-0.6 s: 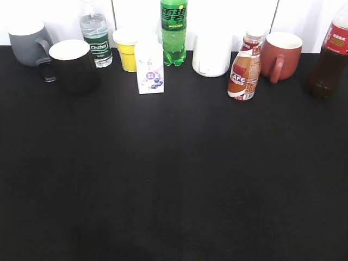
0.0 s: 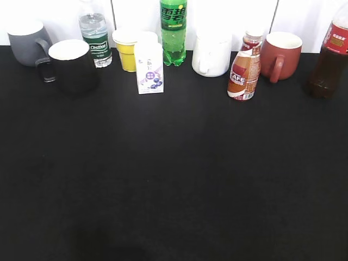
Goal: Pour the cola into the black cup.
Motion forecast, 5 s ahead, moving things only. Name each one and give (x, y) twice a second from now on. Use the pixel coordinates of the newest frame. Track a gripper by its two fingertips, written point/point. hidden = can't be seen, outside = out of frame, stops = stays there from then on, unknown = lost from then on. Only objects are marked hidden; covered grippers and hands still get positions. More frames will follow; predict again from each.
black mug with white interior: (72, 66) (65, 75) (58, 84) (50, 92) (71, 105) (69, 100) (73, 102) (93, 117) (97, 122) stops
cola bottle with red label: (333, 52) (333, 52) (333, 52) (333, 52) (333, 52) (333, 52) (321, 47) (247, 28) (185, 42) (171, 50) (172, 52)
robot's left gripper: outside (11, 75)/(31, 76) (48, 62)/(51, 63) (24, 73)/(26, 73) (47, 82)/(49, 83) (46, 76)/(48, 76) (46, 76)/(48, 77) (63, 78)/(65, 79) (84, 91)/(85, 92) (77, 90)/(79, 92) (77, 90)/(79, 91)
robot's right gripper: outside outside outside outside outside (324, 67)/outside (319, 63)/(339, 63) (238, 13)/outside (178, 65)/(186, 41) (188, 48)/(191, 23) (190, 41)/(191, 17)

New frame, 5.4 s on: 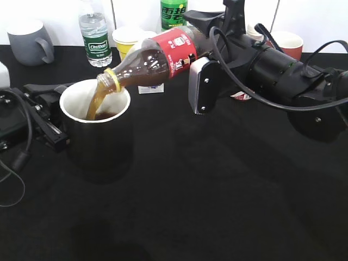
black mug with white interior: (97, 123) (95, 122) (84, 107) (57, 82) (63, 67) stops
cola bottle with red label: (172, 54) (175, 42) (221, 27) (336, 58) (344, 57) (343, 48) (327, 53) stops
robot's left gripper: (77, 90)/(79, 92) (77, 91)/(79, 92) (58, 79)/(60, 80) (19, 65)/(21, 65) (36, 60)/(39, 60) (17, 77)/(34, 77) (10, 68)/(27, 68) (2, 147)/(21, 150) outside outside outside
robot's right gripper: (190, 40)/(191, 16) (188, 38)/(194, 13) (182, 25)/(202, 14) (337, 53)/outside (331, 53)/outside (328, 51)/outside (305, 61)/(336, 61) (340, 138)/outside outside outside outside

